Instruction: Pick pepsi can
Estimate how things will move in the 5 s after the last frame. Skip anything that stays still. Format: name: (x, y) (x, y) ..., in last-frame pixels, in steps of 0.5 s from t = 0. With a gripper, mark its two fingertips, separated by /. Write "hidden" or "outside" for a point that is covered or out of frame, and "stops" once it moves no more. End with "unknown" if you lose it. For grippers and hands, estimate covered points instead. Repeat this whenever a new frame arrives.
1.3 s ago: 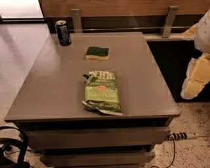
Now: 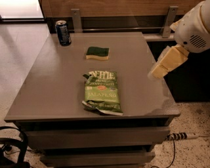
robot gripper: (151, 77)/(171, 27) (138, 65)/(160, 20) (125, 54)/(150, 13) (112, 46)/(138, 10) (100, 44)/(125, 13) (87, 43)/(111, 17) (76, 41)/(99, 18) (73, 40)/(96, 18) (69, 39)/(92, 18) (66, 39)/(87, 19) (62, 39)/(83, 21)

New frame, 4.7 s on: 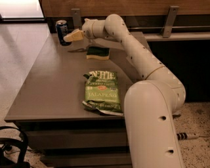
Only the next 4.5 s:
blue pepsi can: (63, 33) (63, 33) (63, 33) (63, 33) (63, 33) (62, 33) (59, 34) (58, 34) (58, 34) (61, 32)
robot gripper: (65, 39)/(85, 20) (61, 39)/(82, 20) (57, 39)/(77, 20) (53, 39)/(74, 20) (52, 40)/(72, 21) (52, 38)/(67, 24) (53, 35)/(62, 27) (53, 35)/(61, 27) (52, 35)/(61, 27) (55, 34)/(63, 26)

